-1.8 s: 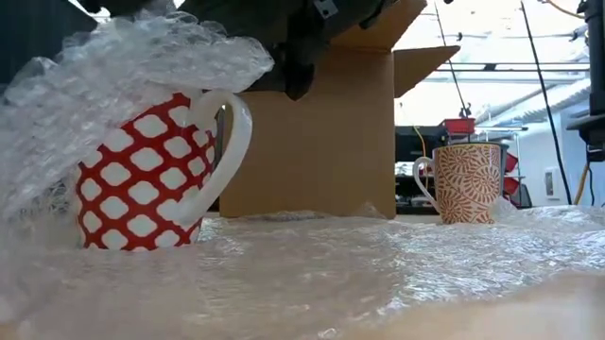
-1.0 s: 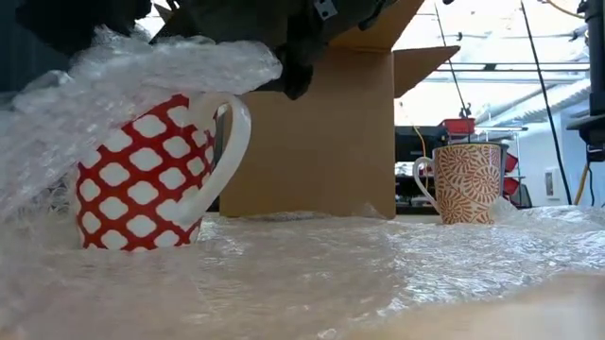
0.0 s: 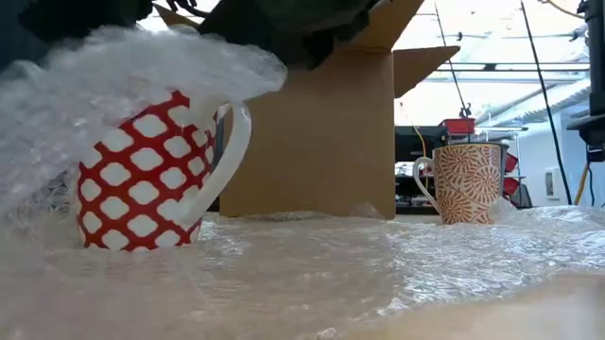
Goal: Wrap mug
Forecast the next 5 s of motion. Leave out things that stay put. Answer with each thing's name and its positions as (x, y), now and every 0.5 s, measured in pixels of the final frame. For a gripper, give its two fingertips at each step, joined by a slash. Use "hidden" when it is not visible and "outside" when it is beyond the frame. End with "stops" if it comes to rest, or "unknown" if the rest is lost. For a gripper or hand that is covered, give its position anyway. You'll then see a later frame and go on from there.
red and white patterned mug: (153, 155) (149, 155) (145, 156) (143, 156) (142, 156) (140, 156) (137, 156) (133, 156) (129, 155) stops
clear bubble wrap sheet: (216, 225) (216, 226) (217, 226) (220, 225) (224, 221) (228, 218) (230, 208) (229, 203) (226, 200) stops
left gripper: (72, 55)/(106, 43) (84, 45)/(113, 35) (97, 34)/(120, 26) (102, 52)/(127, 40) (101, 88)/(134, 68) (100, 124)/(140, 96) (106, 152)/(146, 121) outside outside outside (87, 39)/(126, 33)
right gripper: (189, 49)/(199, 55) (158, 54)/(170, 59) (128, 59)/(142, 63) (115, 61)/(130, 65) (115, 63)/(130, 66) (115, 64)/(130, 68) (104, 49)/(120, 54) (103, 47)/(119, 51) (110, 55)/(125, 59) (117, 63)/(132, 65) (118, 63)/(134, 65)

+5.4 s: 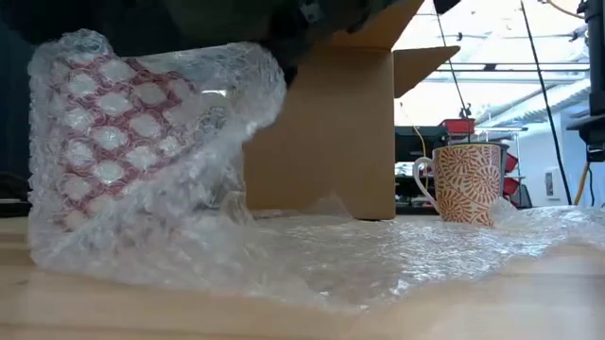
red and white patterned mug: (126, 155) (126, 155) (124, 155) (125, 155) (126, 155) (127, 155) (127, 155) (129, 155) (121, 155) (110, 153) (108, 153)
left gripper: (57, 49)/(106, 45) outside (59, 51)/(98, 42) (50, 56)/(93, 44) (53, 56)/(93, 45) (58, 44)/(98, 37) (55, 34)/(98, 30) (38, 49)/(89, 38) (55, 140)/(91, 106) (70, 181)/(100, 147) (53, 183)/(89, 149)
right gripper: (100, 51)/(117, 55) (98, 57)/(114, 60) (97, 59)/(113, 61) (93, 57)/(109, 60) (96, 59)/(112, 62) (97, 61)/(113, 64) (97, 62)/(113, 65) (98, 64)/(114, 67) (91, 59)/(108, 62) (187, 55)/(200, 59) (359, 106)/(367, 108)

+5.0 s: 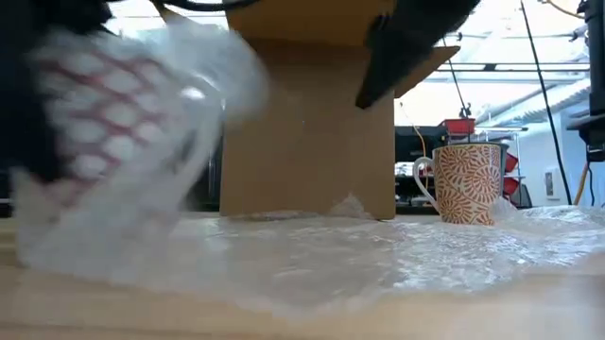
clear bubble wrap sheet: (227, 200) (231, 204) (233, 204) (233, 205) (233, 204) (235, 197) (237, 189) (243, 181) (238, 174) (217, 171) (197, 168)
left gripper: (53, 183)/(89, 149) (76, 180)/(104, 147) (78, 180)/(106, 147) (77, 180)/(106, 147) (77, 179)/(106, 147) (79, 178)/(107, 146) (78, 178)/(106, 145) (67, 179)/(99, 145) (59, 168)/(94, 131) (56, 139)/(92, 95) (53, 110)/(91, 59)
right gripper: (359, 106)/(367, 108) (408, 244)/(397, 230) (401, 243)/(397, 223) (411, 204)/(414, 191) (424, 177)/(429, 169) (444, 192)/(440, 184) (452, 185)/(443, 179) (413, 91)/(417, 92) (364, 32)/(375, 38) (300, 27)/(311, 34) (236, 23)/(248, 30)

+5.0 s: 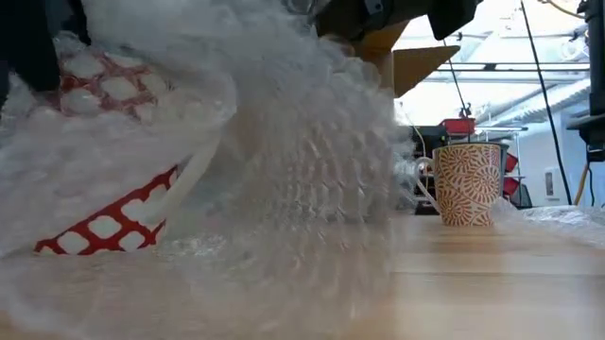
red and white patterned mug: (103, 153) (103, 153) (103, 153) (103, 153) (103, 153) (103, 153) (105, 153) (104, 153) (99, 153) (92, 154) (90, 154)
clear bubble wrap sheet: (197, 168) (196, 168) (195, 168) (193, 167) (185, 162) (177, 158) (185, 164) (175, 176) (168, 171) (170, 153) (150, 165)
left gripper: (53, 110)/(91, 59) outside outside (13, 77)/(57, 57) outside outside (64, 43)/(93, 34) (69, 57)/(106, 44) (56, 76)/(95, 57) (28, 93)/(62, 66) (32, 91)/(62, 66)
right gripper: (236, 23)/(248, 30) (225, 23)/(237, 30) (215, 23)/(228, 30) (210, 23)/(223, 31) (190, 25)/(203, 32) (170, 28)/(184, 34) (174, 36)/(187, 42) (146, 54)/(160, 59) (123, 47)/(138, 52) (119, 19)/(134, 25) (59, 24)/(75, 30)

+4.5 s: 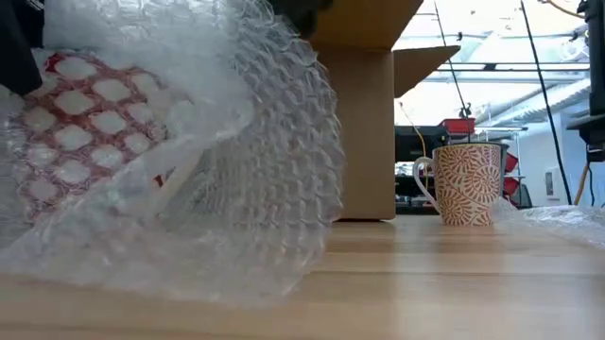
clear bubble wrap sheet: (170, 153) (150, 165) (134, 175) (132, 178) (130, 178) (130, 179) (130, 179) (131, 179) (134, 180) (138, 182) (140, 183)
right gripper: (119, 19)/(134, 25) (59, 24)/(75, 30) (8, 32)/(26, 38) (3, 49)/(20, 55) (11, 63)/(28, 68) (14, 70)/(31, 74) stops

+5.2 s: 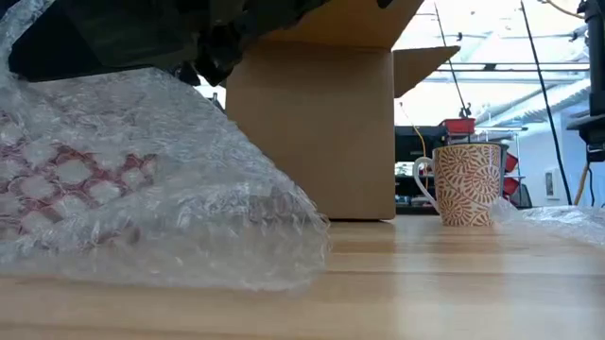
red and white patterned mug: (86, 154) (74, 152) (62, 149) (30, 151) (57, 147) (60, 145) stops
clear bubble wrap sheet: (140, 183) (115, 176) (91, 168) (72, 157) (81, 149) (81, 149) (81, 149) (86, 152) (85, 151) (84, 148) (81, 147)
right gripper: (13, 72)/(30, 76) (36, 37)/(59, 42) (59, 2)/(87, 9) (45, 11)/(76, 19) (45, 83)/(68, 81) (47, 89)/(70, 87) (49, 92)/(72, 90) (52, 94)/(75, 92) (55, 96)/(80, 94) (58, 98)/(86, 96) (54, 91)/(83, 91)

